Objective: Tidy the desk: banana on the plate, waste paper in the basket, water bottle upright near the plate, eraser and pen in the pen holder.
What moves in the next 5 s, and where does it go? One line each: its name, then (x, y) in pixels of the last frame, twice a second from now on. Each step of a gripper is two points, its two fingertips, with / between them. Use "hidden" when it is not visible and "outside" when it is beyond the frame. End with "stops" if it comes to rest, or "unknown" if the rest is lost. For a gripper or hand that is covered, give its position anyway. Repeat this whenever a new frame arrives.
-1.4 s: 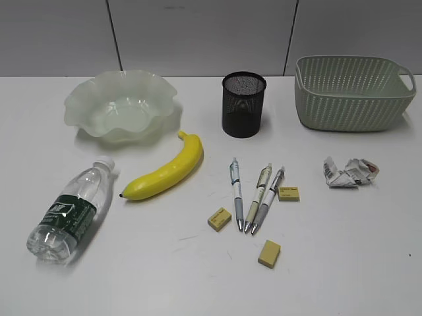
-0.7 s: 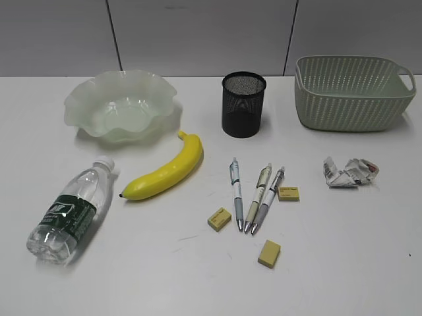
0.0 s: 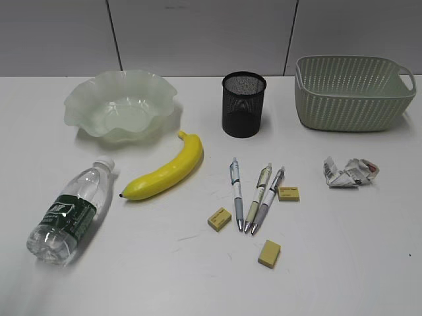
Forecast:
yellow banana: (167, 171) (167, 171) (167, 171) (167, 171) (158, 156) (141, 130) (125, 103) (124, 97) (131, 106) (126, 107) (125, 107)
robot's left gripper: outside (70, 95)/(83, 102) (178, 139)/(197, 156) (173, 149)/(194, 170) (175, 167)/(187, 179) (165, 63)/(181, 75) (114, 69)/(130, 78) (113, 83)/(134, 95) (107, 70)/(134, 79) outside/(22, 56) outside

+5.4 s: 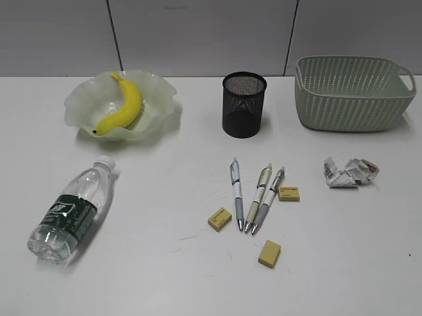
crumpled waste paper: (351, 173) (351, 173) (350, 172) (345, 148) (352, 57) hidden (357, 104) stops
water bottle with green label: (71, 211) (71, 211) (71, 211) (71, 211) (71, 211) (71, 211) (71, 211) (71, 211) (71, 211) (68, 211) (76, 161)
robot's left gripper: outside outside outside outside outside outside outside outside (44, 175)/(83, 183) (84, 178)/(105, 184) (73, 130)/(92, 133)
robot's right gripper: outside outside (380, 162)/(402, 154) (365, 154)/(365, 154) (375, 32)/(376, 31) (379, 47)/(406, 43) outside outside stops

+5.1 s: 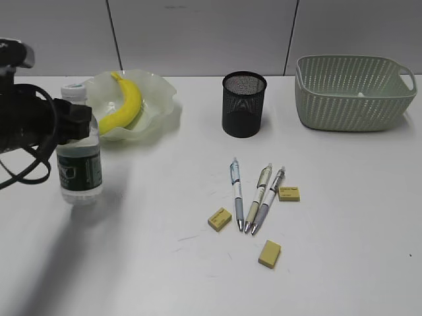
water bottle with green label: (78, 146) (91, 148) (90, 152) stops
blue and white pen: (237, 194) (237, 194) (237, 194) (237, 194) (237, 194) (237, 194) (237, 194) (237, 194) (238, 190) (236, 138) (236, 16)
robot's left gripper: (67, 112)/(86, 115) (75, 114)/(93, 117) (75, 105)/(104, 112) outside/(25, 95) outside stops
robot's right gripper: outside outside outside outside outside outside (292, 147)/(308, 143) (226, 161)/(248, 158) (229, 176)/(242, 174) (220, 120)/(225, 119) outside

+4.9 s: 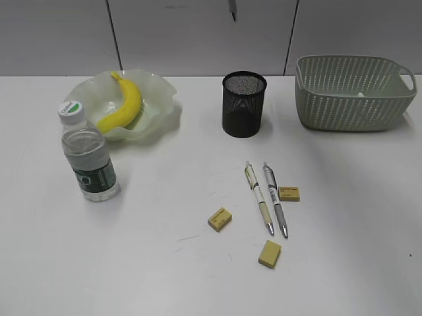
blue and white pen: (232, 3) (248, 56) (238, 94) (238, 94) (238, 94) (238, 94) (238, 94) hidden hidden hidden hidden
cream and white pen: (260, 198) (260, 198) (260, 198) (260, 198) (260, 198) (260, 198) (260, 198) (260, 197) (261, 181) (261, 164) (260, 144)
robot's left gripper: outside outside outside outside outside outside (211, 128)/(229, 139) (238, 154)/(266, 157) (240, 169)/(262, 170) (246, 170)/(253, 171) (277, 76)/(285, 76)
robot's right gripper: outside (243, 35)/(248, 34) (244, 46)/(273, 39) (406, 121)/outside outside stops

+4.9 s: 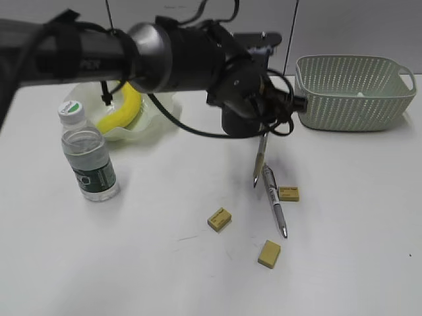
cream and white pen: (262, 151) (256, 124) (251, 97) (247, 93) (242, 96) (239, 98) stops
grey and white pen: (275, 200) (275, 200) (275, 200) (275, 200) (275, 200) (275, 200) (275, 200) (275, 200) (275, 200) (264, 163) (254, 103)
robot's left gripper: (262, 118)/(270, 119) outside (250, 19)/(259, 21) (216, 15)/(235, 19) (116, 46)/(137, 55) outside outside stops
robot's right gripper: outside outside outside outside outside outside outside (328, 122)/(360, 116) (264, 159)/(291, 155) (256, 174)/(264, 173) outside

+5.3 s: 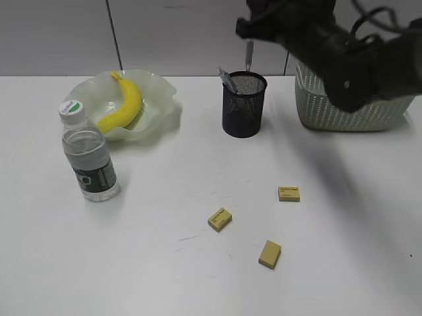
grey and white pen: (250, 47) (249, 73) (248, 83) (246, 93) stops
robot's left gripper: outside outside outside outside (52, 136)/(70, 146) (210, 219)/(232, 241) (214, 211)/(233, 231) (264, 128)/(274, 134) (241, 44)/(250, 46) (226, 64)/(249, 69) (121, 64)/(140, 72)
robot's right gripper: (252, 0)/outside (242, 26)/(271, 20) (405, 121)/outside outside stops

